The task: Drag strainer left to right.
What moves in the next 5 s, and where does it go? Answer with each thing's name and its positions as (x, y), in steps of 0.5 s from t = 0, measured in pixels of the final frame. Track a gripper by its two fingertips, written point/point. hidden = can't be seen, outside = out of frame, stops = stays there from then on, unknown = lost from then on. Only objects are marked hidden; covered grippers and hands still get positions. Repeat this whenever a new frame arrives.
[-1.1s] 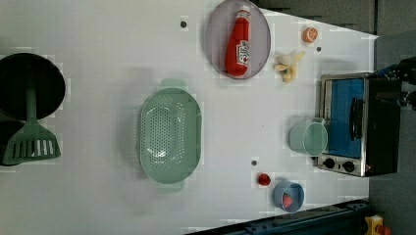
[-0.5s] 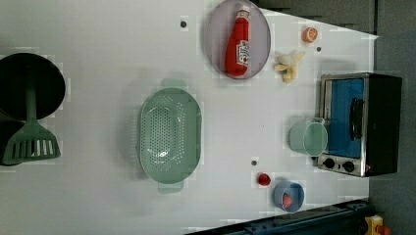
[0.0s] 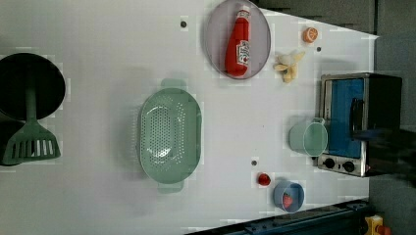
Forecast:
green oval strainer: (169, 136) (169, 136) (169, 136) (169, 136) (171, 135) (182, 132) (192, 128) (214, 134) (233, 131) (250, 128) (268, 125)
black robot gripper: (353, 136)/(365, 171) (213, 142)/(239, 166) (193, 130)/(210, 158) (175, 119)/(183, 151) (173, 120)/(180, 150) (188, 115)/(192, 144) (204, 108)/(206, 138) (219, 118)/(222, 148) (237, 114)/(239, 142) (252, 112)/(255, 138) (271, 110)/(273, 136)

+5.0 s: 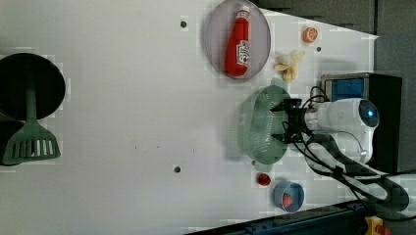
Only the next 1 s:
green oval strainer: (267, 125) (279, 129) (281, 129)
black robot gripper: (270, 110)/(272, 136) (281, 113)/(284, 139) (286, 111)/(289, 136)

